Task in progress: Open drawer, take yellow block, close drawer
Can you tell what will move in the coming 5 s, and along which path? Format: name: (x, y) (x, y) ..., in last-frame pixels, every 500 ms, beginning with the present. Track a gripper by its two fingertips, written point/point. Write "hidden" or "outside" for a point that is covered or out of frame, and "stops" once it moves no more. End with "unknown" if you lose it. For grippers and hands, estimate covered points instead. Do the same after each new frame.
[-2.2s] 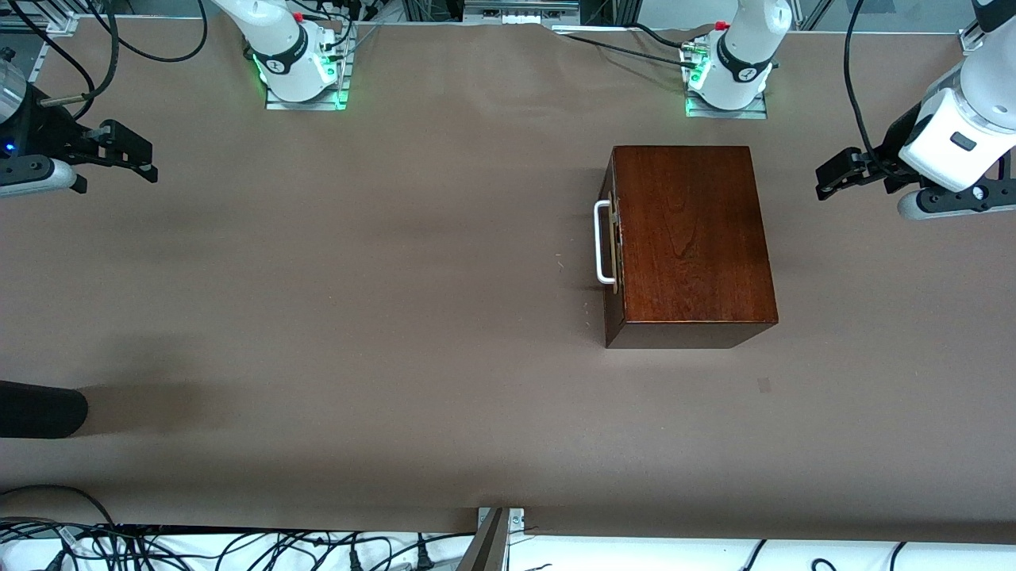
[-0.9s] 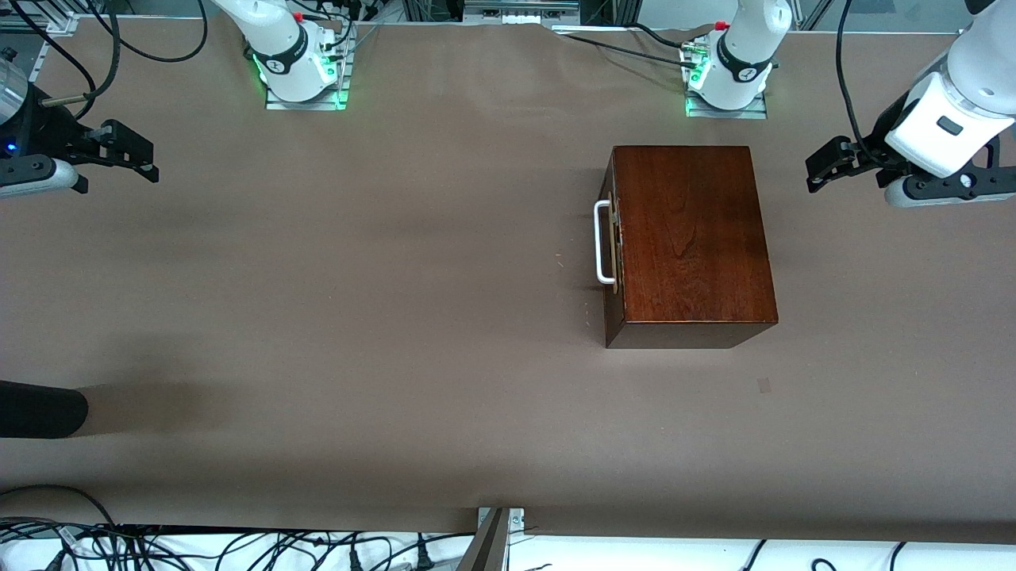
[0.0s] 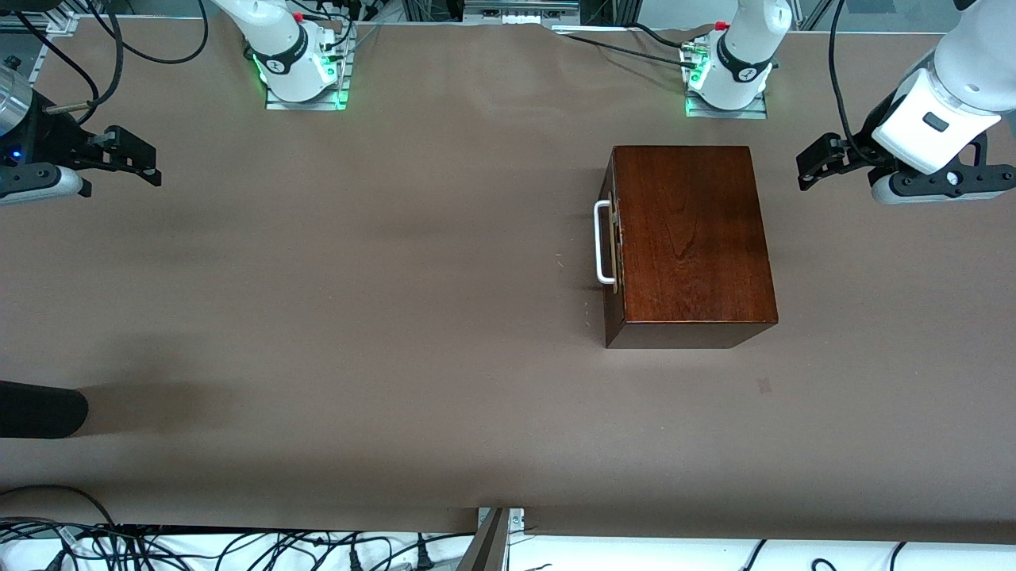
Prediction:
wooden drawer with white handle: (670, 244) (670, 244) (670, 244) (670, 244) (670, 244) (670, 244) (670, 244) (670, 244) (670, 244) (658, 244) (643, 244)
robot's left gripper: (804, 182)/(868, 179) (804, 182)/(868, 179) (793, 180)/(858, 178) (718, 177)/(781, 175) (611, 191)/(668, 189) (563, 215)/(614, 209) (550, 228)/(596, 222) (555, 238)/(600, 231) (555, 245)/(599, 239) (555, 251)/(598, 244) (543, 248)/(585, 239)

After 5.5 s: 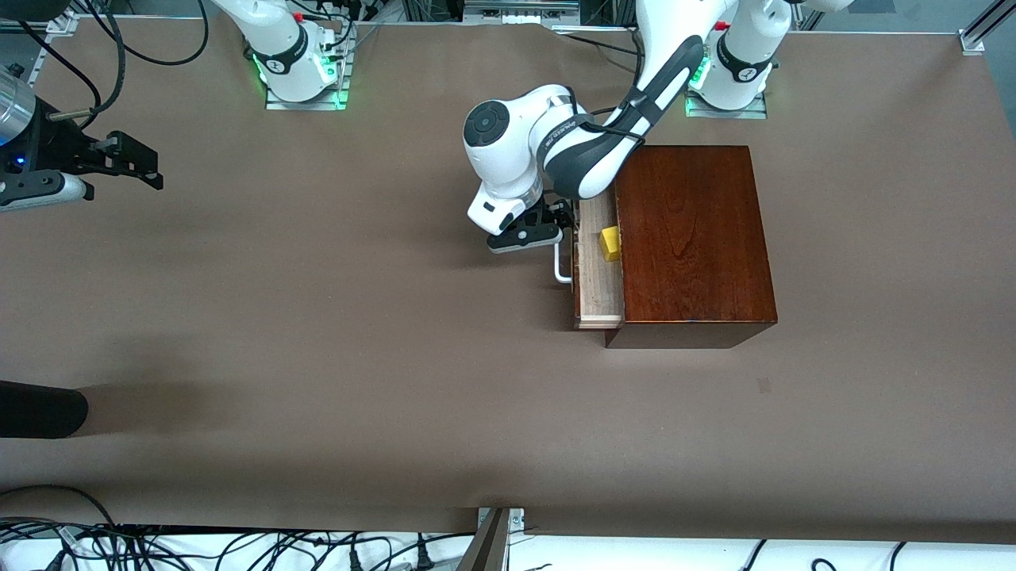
wooden drawer with white handle: (630, 244) (620, 244) (610, 244) (601, 244) (593, 244) stops
yellow block: (616, 243) (607, 243) (598, 243) (588, 243) (580, 243) stops
robot's left gripper: (516, 241)/(558, 233) (506, 242)/(549, 234) (492, 241)/(535, 234) (488, 242)/(530, 235) (478, 241)/(520, 234) (479, 238)/(521, 230) (483, 222)/(526, 213) (486, 191)/(535, 182) (583, 204)/(641, 197) (730, 183)/(795, 180) (820, 180)/(884, 179)
robot's right gripper: (95, 194)/(158, 184) (93, 194)/(156, 184) (93, 193)/(156, 185) (93, 194)/(155, 185) (93, 194)/(156, 186) (94, 195)/(156, 186) (94, 195)/(157, 186) (94, 195)/(157, 186) (95, 195)/(158, 186) (137, 195)/(195, 186) (238, 179)/(295, 185)

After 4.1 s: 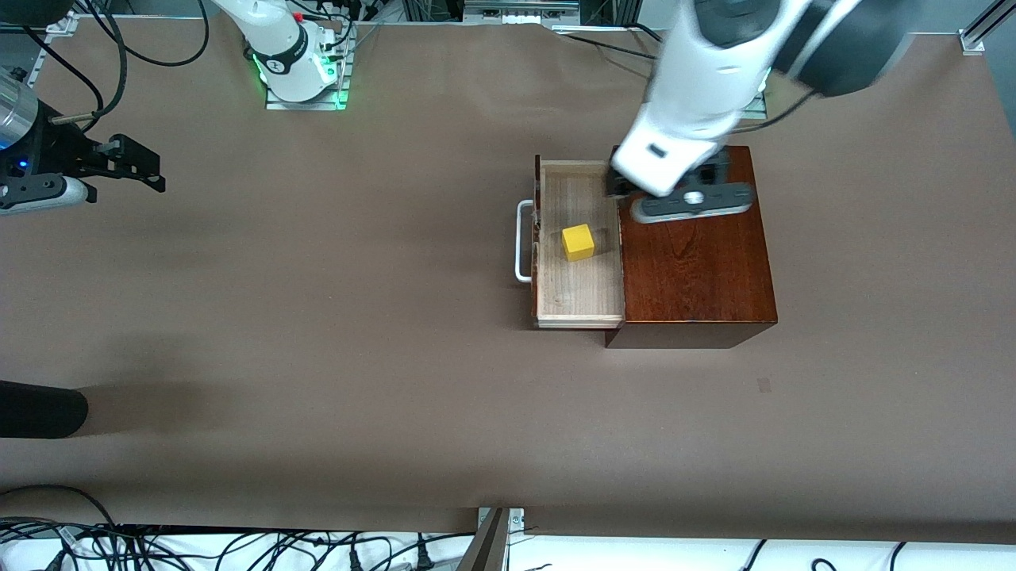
robot's left gripper: (624, 199)/(685, 192) (768, 181)/(833, 180) (821, 179)/(885, 179) (823, 180)/(886, 180) (844, 182)/(907, 182) (841, 182)/(905, 182) stops
robot's right gripper: (98, 196)/(161, 187) (165, 193)/(223, 187) (268, 176)/(323, 187) (392, 172)/(438, 201) (487, 190)/(516, 231) (557, 189)/(565, 233) (573, 203)/(575, 244) (577, 202)/(581, 242) (577, 210)/(581, 250) (576, 216)/(580, 256) (578, 227)/(581, 251)

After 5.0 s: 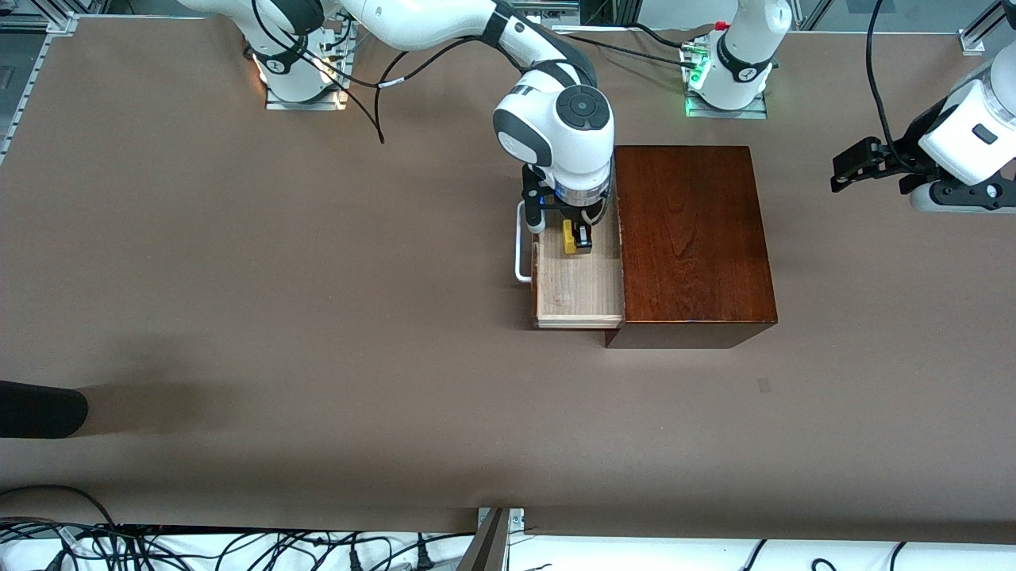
yellow block: (576, 236) (562, 226) (464, 221) (345, 230) (212, 250) (170, 254) (199, 264) (235, 273) (265, 278) (283, 282) (284, 282)
robot's left gripper: (836, 184)/(899, 186) (834, 184)/(898, 186) (829, 185)/(893, 187) (830, 185)/(893, 187) (832, 186)/(896, 189) (829, 187)/(893, 190) (825, 187)/(889, 190) (826, 188)/(890, 191) (816, 187)/(880, 191) stops
robot's right gripper: (578, 227)/(580, 251) (574, 210)/(577, 235) (485, 172)/(492, 202) (347, 218)/(364, 246) (195, 241)/(224, 258) (146, 246)/(181, 249) (187, 262)/(219, 262) (227, 271)/(255, 270) (259, 281)/(283, 279) (271, 282)/(294, 281) (259, 284)/(299, 282)

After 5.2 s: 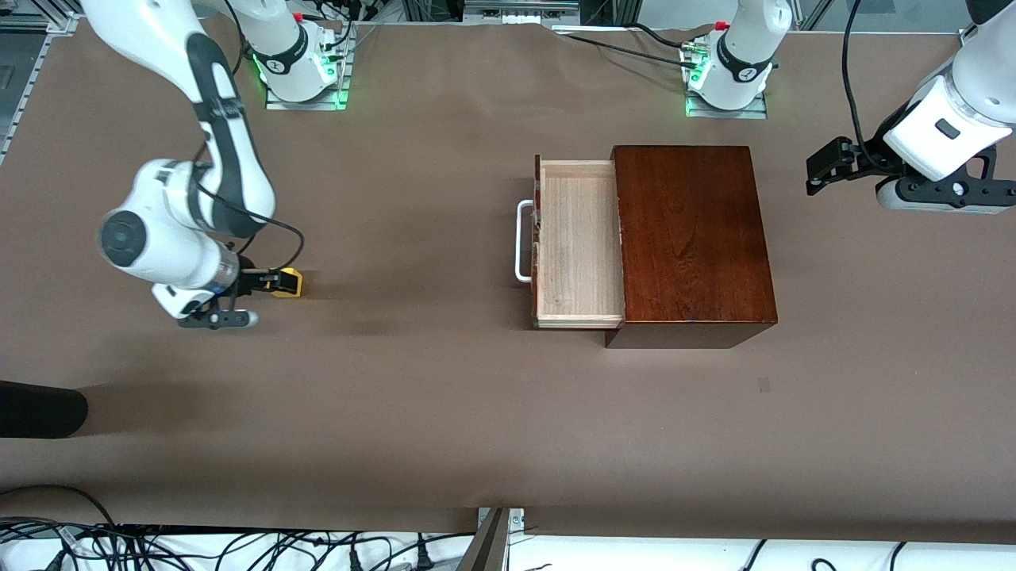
wooden drawer with white handle: (591, 244) (591, 244) (591, 244) (591, 244) (591, 244) (591, 244) (591, 244) (592, 246) (607, 247) (635, 246) (663, 245)
robot's left gripper: (812, 188)/(876, 191) (749, 194)/(811, 190) (631, 204)/(685, 188) (537, 209)/(581, 183) (493, 212)/(527, 179) (494, 219)/(522, 182) (499, 232)/(523, 194) (504, 241)/(526, 203) (508, 247)/(529, 207) (543, 260)/(568, 222) (583, 269)/(610, 237)
robot's right gripper: (250, 289)/(292, 289) (171, 275)/(221, 273) (125, 243)/(183, 239) (93, 207)/(153, 205) (105, 198)/(163, 195) (124, 191)/(182, 186) (125, 193)/(184, 188) (116, 200)/(176, 195) (125, 199)/(188, 191) stops

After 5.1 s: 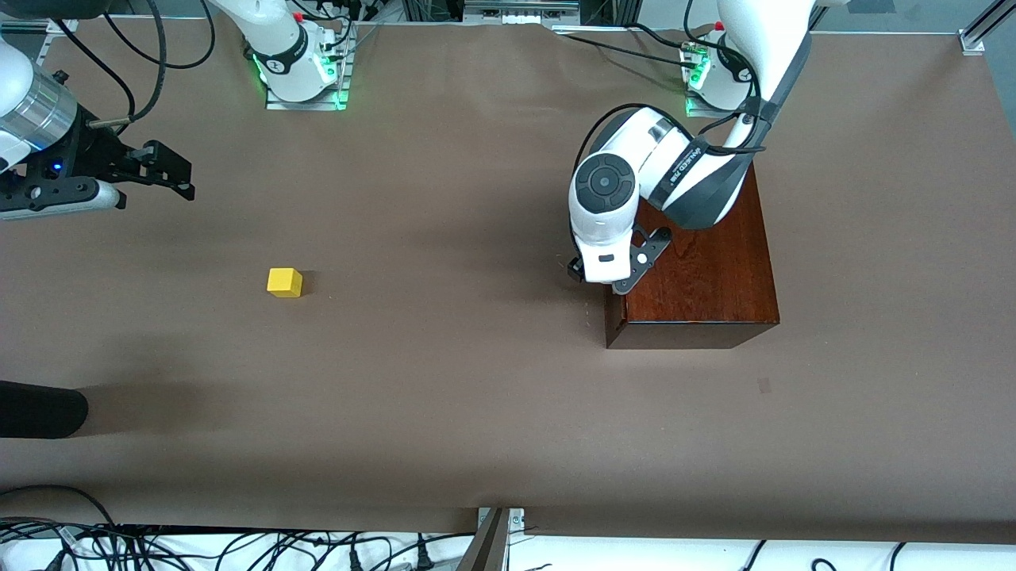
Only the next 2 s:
robot's left gripper: (584, 269)/(611, 236) (574, 243)/(608, 207) (631, 212)/(674, 179) (730, 196)/(782, 170) (823, 191)/(883, 181)

